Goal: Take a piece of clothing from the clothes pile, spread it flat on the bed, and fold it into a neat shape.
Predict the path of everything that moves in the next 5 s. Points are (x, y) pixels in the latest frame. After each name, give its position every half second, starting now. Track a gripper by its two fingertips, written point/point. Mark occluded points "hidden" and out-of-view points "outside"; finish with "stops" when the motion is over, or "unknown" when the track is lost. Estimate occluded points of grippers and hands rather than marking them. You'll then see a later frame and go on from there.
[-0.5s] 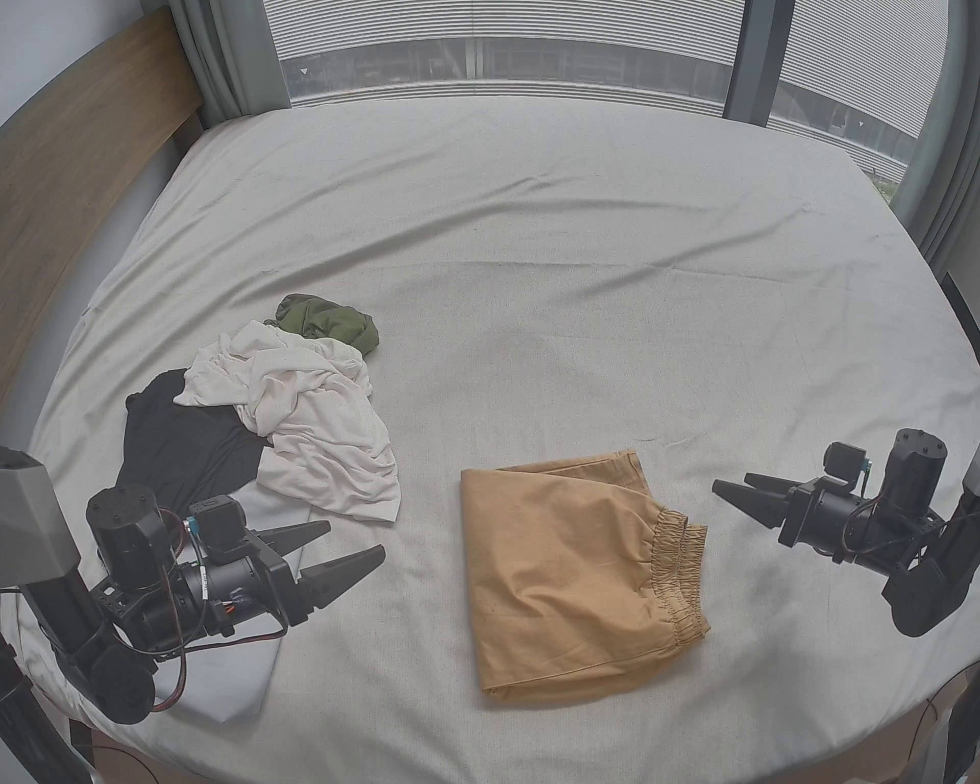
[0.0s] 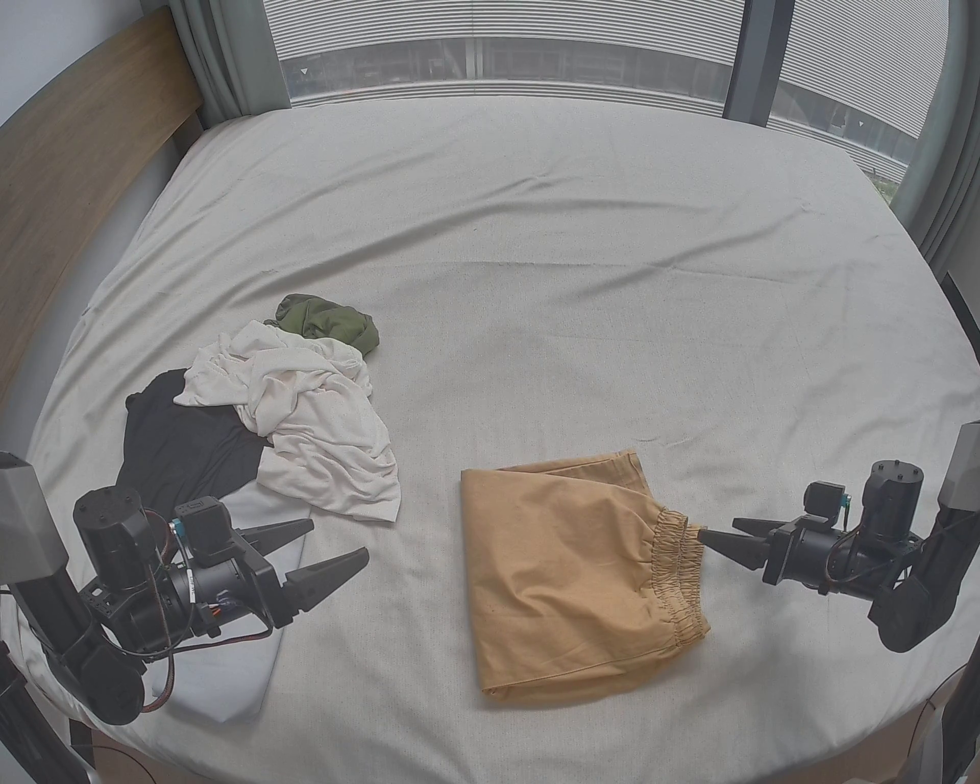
tan shorts: (577, 579) (577, 579) (577, 579) (577, 579) (576, 579) (573, 578) (580, 567) (591, 542) (596, 474) (609, 377) (606, 309)
robot's right gripper: (700, 536)/(735, 523) (681, 576)/(717, 561) (663, 598)/(699, 581) (635, 623)/(670, 605) (629, 621)/(659, 606) (637, 616)/(644, 613) (644, 582)/(649, 578) (650, 528)/(654, 524) (651, 415)/(653, 416) (662, 300)/(665, 305) (653, 234)/(657, 240)

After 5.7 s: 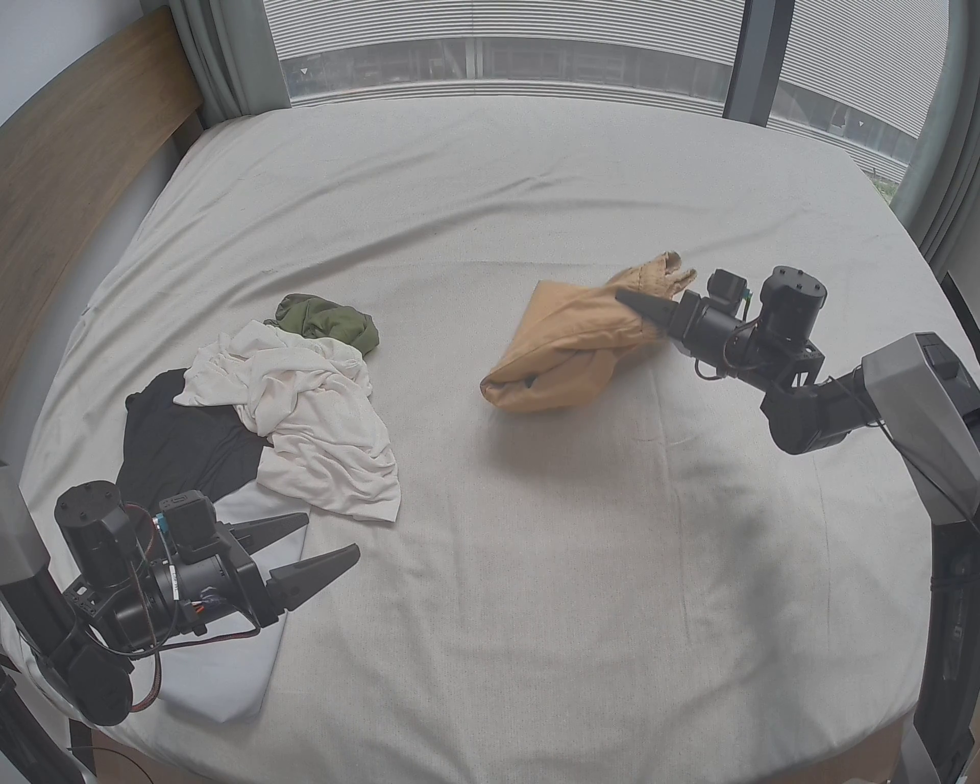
tan shorts: (579, 337) (588, 354) (596, 371) (603, 384) stops
robot's left gripper: (305, 517)/(354, 551) (305, 515)/(353, 550) (304, 513)/(353, 548) (305, 511)/(352, 544) (302, 502)/(343, 535) (291, 528)/(307, 603) (240, 636)/(234, 749) (147, 707)/outside (93, 676)/(130, 771) (59, 653)/(122, 704) (44, 656)/(114, 696)
robot's right gripper: (622, 303)/(626, 308) (654, 383)/(659, 387) (655, 412)/(660, 415) (657, 421)/(684, 434) (734, 430)/(757, 436) (781, 464)/(784, 443) (869, 566)/(854, 509) (930, 699)/(921, 619) (915, 706)/(946, 629) (940, 638)/outside (941, 636)/outside

